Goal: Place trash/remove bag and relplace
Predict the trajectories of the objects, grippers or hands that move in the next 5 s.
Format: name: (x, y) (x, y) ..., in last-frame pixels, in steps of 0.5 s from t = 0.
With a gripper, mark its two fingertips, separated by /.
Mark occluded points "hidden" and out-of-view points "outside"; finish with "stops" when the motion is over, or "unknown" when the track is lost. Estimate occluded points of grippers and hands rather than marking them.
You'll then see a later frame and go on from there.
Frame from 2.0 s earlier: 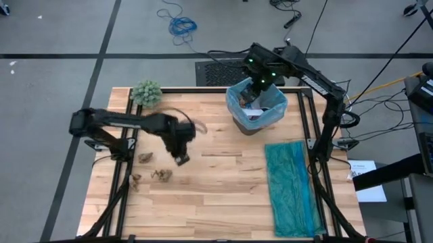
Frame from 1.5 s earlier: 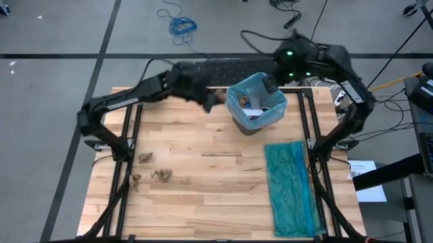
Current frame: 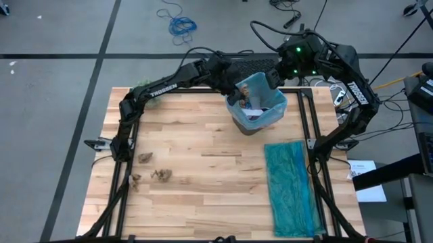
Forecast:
small grey trash bin: (254, 108) (254, 108) (254, 108) (246, 113) (231, 122) (224, 124) stops
light blue bin liner: (256, 103) (256, 103) (256, 103) (247, 109) (232, 119) (225, 122) stops
crumpled brown paper: (244, 92) (243, 96) (243, 100) (234, 109) (220, 121) (213, 126) stops
crumpled brown paper: (162, 175) (162, 175) (162, 175) (162, 175) (162, 175) (162, 175) (162, 175) (162, 175) (162, 175) (162, 175) (171, 171)
white paper scrap: (253, 112) (253, 112) (253, 112) (246, 118) (235, 127) (229, 131) stops
robot's left gripper: (241, 93)/(245, 98) (242, 87)/(245, 94) (212, 61)/(213, 62) (146, 49)/(146, 49) (141, 60)/(142, 60) (157, 86)/(157, 87) (171, 126)/(171, 126) (165, 162)/(165, 162) (167, 171)/(168, 171) (168, 176)/(174, 180) (178, 171)/(178, 172)
robot's right gripper: (269, 71)/(269, 71) (268, 71)/(268, 71) (259, 83)/(259, 83) (241, 98)/(241, 98) (222, 120)/(222, 120) (219, 108)/(219, 108) (240, 82)/(240, 82) (241, 84)/(241, 84) (241, 87)/(241, 87) (239, 92)/(239, 92) (238, 92)/(238, 92)

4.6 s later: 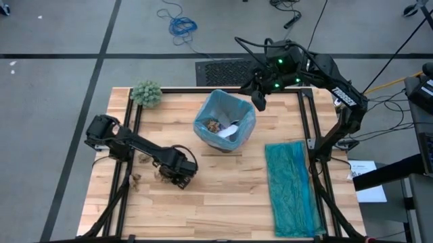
crumpled brown paper: (162, 175) (177, 161) (204, 111) (224, 115) (232, 122) stops
robot's left gripper: (169, 176)/(174, 181) (180, 166)/(181, 166) (207, 114)/(207, 114) (222, 112)/(226, 115) (192, 116)/(197, 121) (170, 142)/(176, 147) (147, 153)/(153, 158) (146, 158)/(151, 162) (148, 155)/(153, 159) (143, 154)/(149, 158) (146, 160)/(151, 163)

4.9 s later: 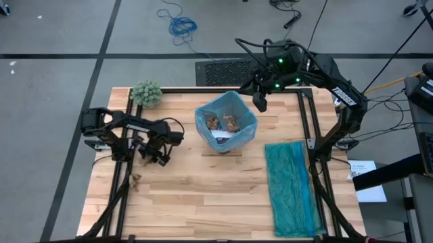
crumpled brown paper: (146, 159) (155, 160) (172, 143) (196, 104) (222, 108) (222, 126) stops
robot's left gripper: (144, 159)/(150, 162) (158, 162)/(158, 163) (166, 150)/(166, 150) (198, 102)/(198, 102) (222, 108)/(224, 111) (217, 111)/(221, 119) (173, 160)/(173, 163) (144, 182)/(146, 185) (135, 187)/(138, 189) (129, 183)/(131, 185) (133, 182)/(139, 186)

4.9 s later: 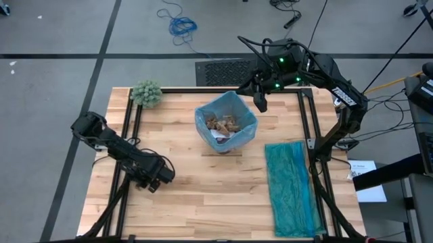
crumpled brown paper: (231, 125) (231, 125) (231, 125) (231, 125) (231, 125) (231, 125) (236, 128) stops
crumpled brown paper: (222, 126) (222, 126) (222, 126) (222, 126) (222, 126) (222, 126) (227, 130) stops
crumpled brown paper: (138, 183) (152, 187) (171, 173) (197, 131) (220, 99) (221, 107) (225, 115) (229, 119) (230, 121) (230, 122) hidden
robot's left gripper: (132, 182)/(137, 186) (143, 188)/(144, 189) (172, 182)/(172, 182) (198, 132)/(198, 132) (223, 108)/(223, 108) (221, 113)/(221, 113) (225, 126)/(225, 126) (228, 117)/(229, 119) (225, 113)/(227, 119) (189, 58)/(189, 58) (158, 43)/(158, 43)
robot's right gripper: (236, 92)/(236, 92) (236, 93)/(236, 93) (236, 93)/(236, 93) (235, 90)/(235, 90) (230, 82)/(230, 82) (235, 71)/(235, 71) (235, 69)/(235, 69) (235, 69)/(235, 68) (236, 72)/(236, 68) (235, 93)/(235, 93) (225, 122)/(225, 122)

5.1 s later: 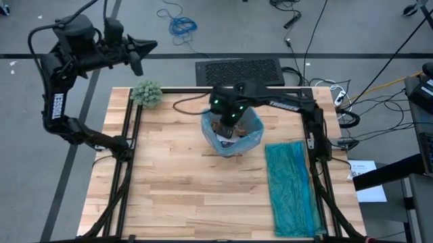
robot's left gripper: (156, 43)/(156, 43) (152, 49)/(152, 49) (152, 48)/(152, 48) (151, 46)/(151, 46) (157, 48)/(157, 48) (159, 76)/(159, 76) (185, 97)/(185, 97) (190, 112)/(190, 112) (192, 117)/(192, 115) (202, 120)/(202, 116) (205, 121)/(204, 117)
robot's right gripper: (223, 125)/(223, 125) (225, 127)/(225, 127) (229, 130)/(229, 130) (229, 138)/(229, 138) (224, 126)/(224, 126) (231, 114)/(231, 114) (249, 96)/(249, 96) (254, 93)/(254, 93) stops

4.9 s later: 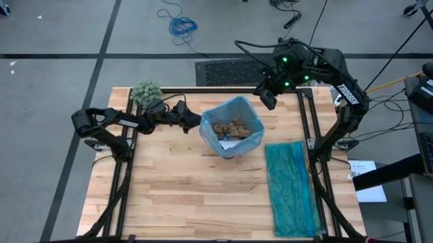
small grey trash bin: (232, 129) (233, 129) (232, 128) (225, 126) (219, 125) (213, 124) (212, 124) (207, 122) (202, 120) stops
light blue bin liner: (232, 128) (232, 126) (230, 124) (223, 121) (215, 118) (209, 117) (208, 117) (204, 113) (200, 110) stops
crumpled brown paper: (219, 129) (221, 128) (221, 127) (214, 125) (207, 123) (202, 122) (200, 122) (196, 119) stops
crumpled brown paper: (242, 131) (242, 131) (241, 130) (234, 129) (228, 127) (224, 126) (222, 126) (216, 121) (211, 117) stops
crumpled brown paper: (232, 132) (233, 131) (233, 130) (226, 128) (220, 127) (215, 126) (213, 126) (207, 121) (203, 118) stops
crumpled brown paper: (235, 124) (237, 124) (236, 123) (229, 122) (224, 121) (219, 120) (217, 120) (210, 116) (205, 114) stops
white paper scrap: (229, 143) (231, 143) (231, 142) (223, 141) (215, 139) (208, 138) (206, 137) (200, 134) (195, 131) hidden hidden
robot's left gripper: (204, 122)/(204, 118) (204, 113)/(204, 113) (205, 101)/(205, 101) (196, 97)/(196, 97) (188, 97)/(188, 97) (178, 92)/(178, 92) (178, 93)/(178, 93) (178, 94)/(178, 94) (175, 82)/(175, 82) (166, 88)/(166, 88) (167, 93)/(167, 93)
robot's right gripper: (253, 93)/(253, 93) (253, 93)/(253, 93) (251, 92)/(251, 92) (254, 110)/(256, 108) (254, 119)/(256, 118) (248, 124)/(249, 125) (237, 123)/(238, 125) (231, 119)/(231, 119) (229, 100)/(229, 100) (237, 96)/(237, 96) (232, 101)/(232, 101)

